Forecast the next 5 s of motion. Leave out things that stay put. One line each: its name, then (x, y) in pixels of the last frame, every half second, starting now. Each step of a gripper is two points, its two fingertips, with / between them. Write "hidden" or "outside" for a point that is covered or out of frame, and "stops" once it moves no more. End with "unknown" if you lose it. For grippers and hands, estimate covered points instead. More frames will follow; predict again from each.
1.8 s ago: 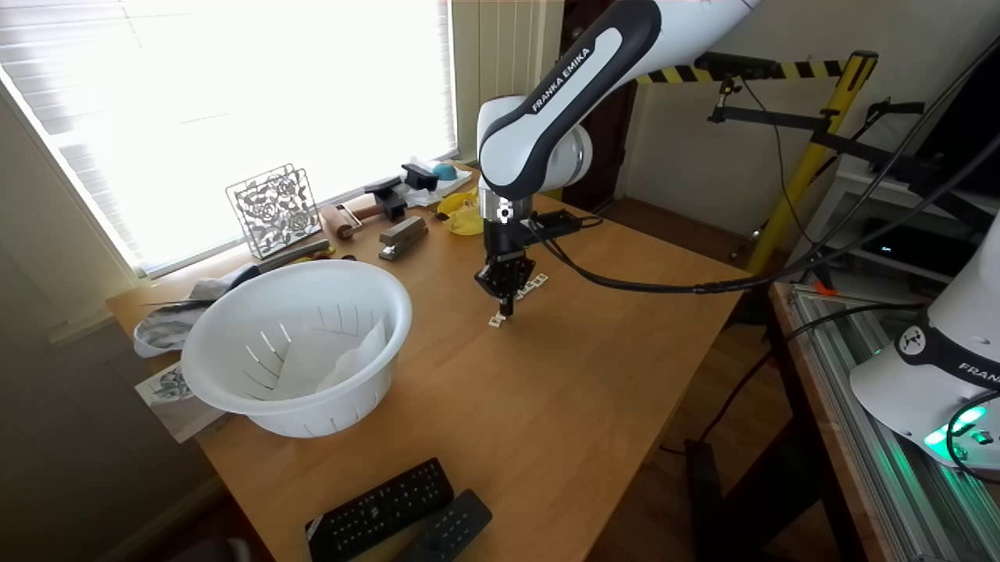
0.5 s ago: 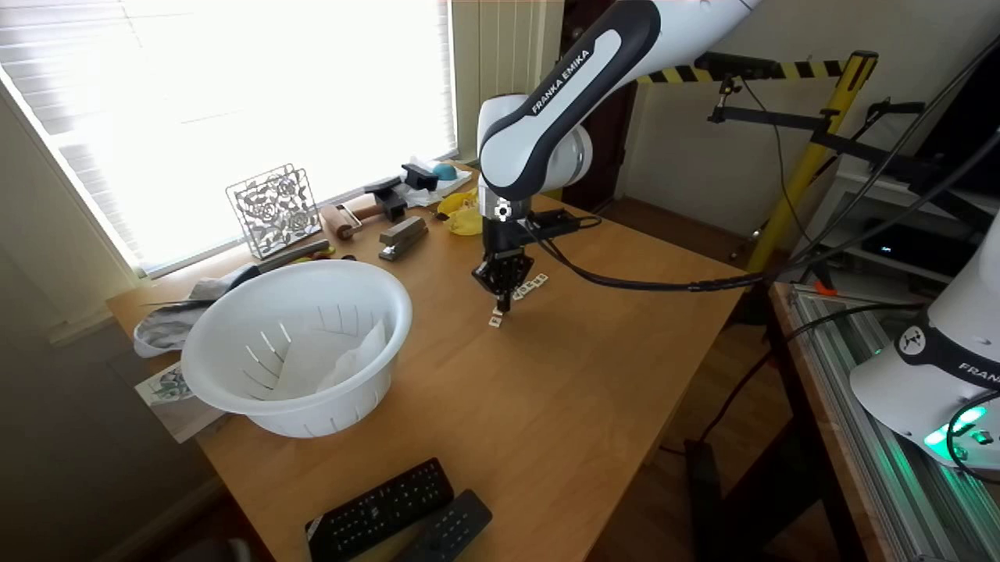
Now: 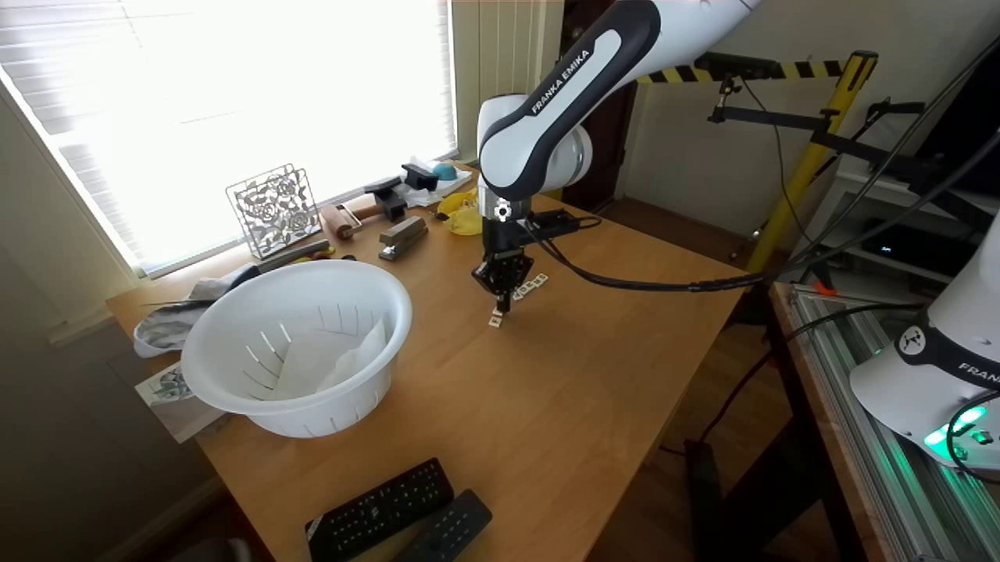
gripper: (505, 310)/(505, 310) (505, 310)/(505, 310) (503, 311)/(503, 311) (501, 311)/(501, 311) (501, 312)/(501, 312) (500, 310)/(499, 310) (501, 308)/(501, 308) (509, 305)/(509, 305) (525, 299)/(525, 299) (532, 290)/(532, 290) (534, 284)/(533, 284)

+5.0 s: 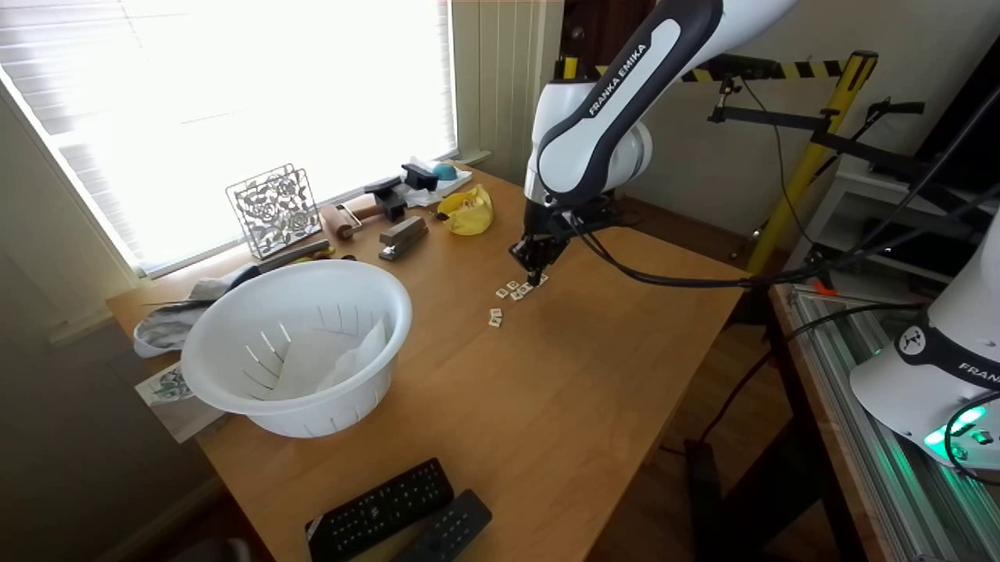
white letter tile: (528, 286) (528, 286) (528, 286) (528, 286) (528, 286) (528, 287) (528, 292) (527, 296) (526, 300) stops
gripper: (534, 284)/(533, 284) (536, 282)/(536, 282) (534, 283)/(533, 283) (528, 282)/(528, 282) (524, 284)/(523, 284) (523, 286)/(522, 286) (522, 288)/(522, 288) (522, 294)/(522, 294) (521, 301)/(521, 301) stops

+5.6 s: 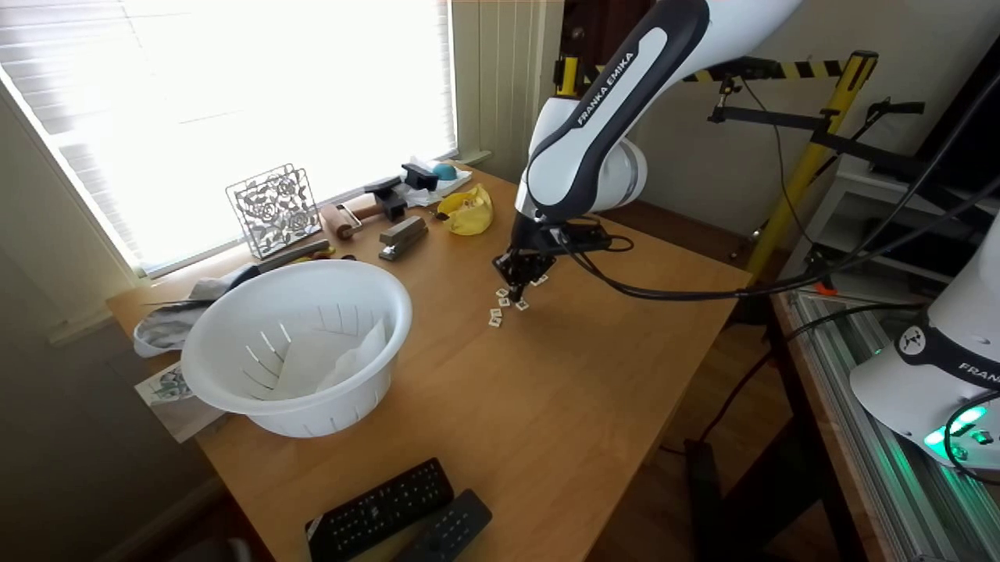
white letter tile: (503, 301) (503, 301) (503, 301) (503, 301) (503, 301) (498, 301) (491, 303) stops
white letter tile: (520, 304) (520, 305) (522, 306) (520, 305) (519, 304) (512, 302) (502, 301) stops

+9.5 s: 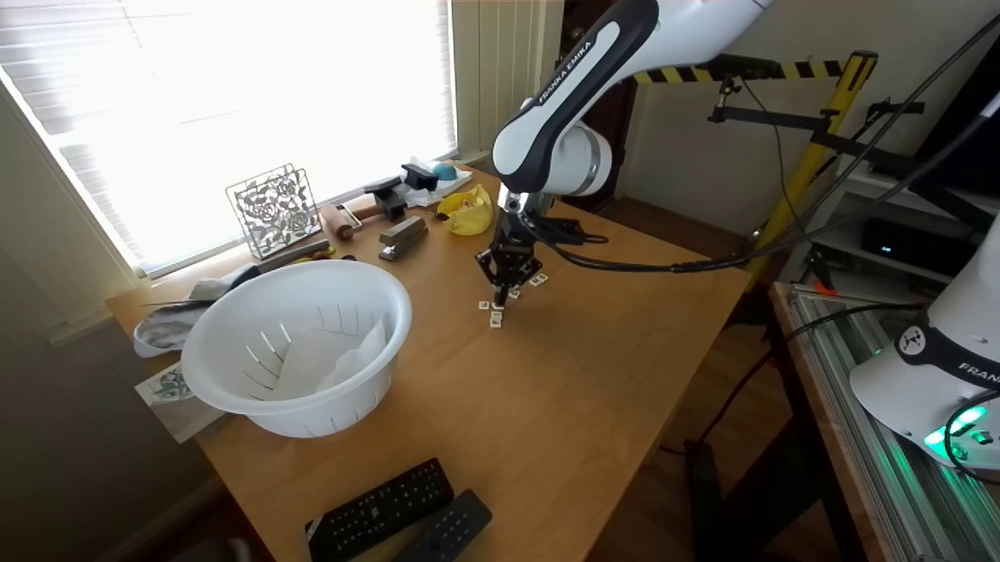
gripper: (501, 303)/(501, 303) (497, 302)/(496, 302) (495, 304)/(495, 304) (496, 303)/(495, 303) (495, 303)/(494, 303) (495, 297)/(495, 297) (503, 286)/(502, 286) (502, 282)/(502, 282) (504, 287)/(503, 287) stops

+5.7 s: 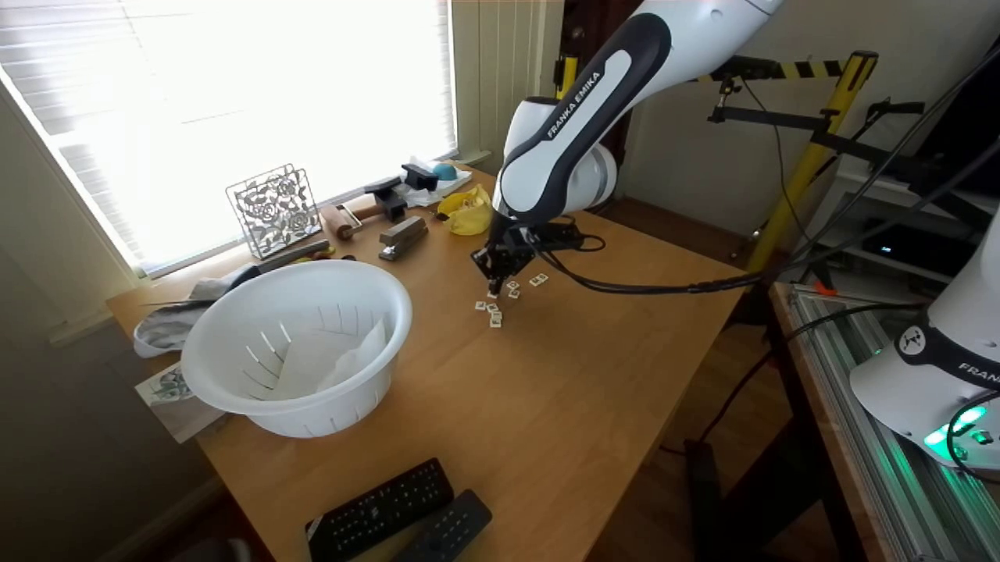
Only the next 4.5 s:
white letter tile: (491, 293) (485, 298) (479, 303) (476, 304) (474, 304) (472, 304) hidden (467, 314) stops
gripper: (495, 291)/(494, 291) (486, 294)/(485, 294) (480, 301)/(480, 301) (478, 303)/(478, 303) (475, 304)/(475, 304) (474, 305)/(474, 305) (474, 309)/(474, 309) (471, 312)/(471, 313) (464, 315)/(464, 315) (458, 307)/(458, 307)

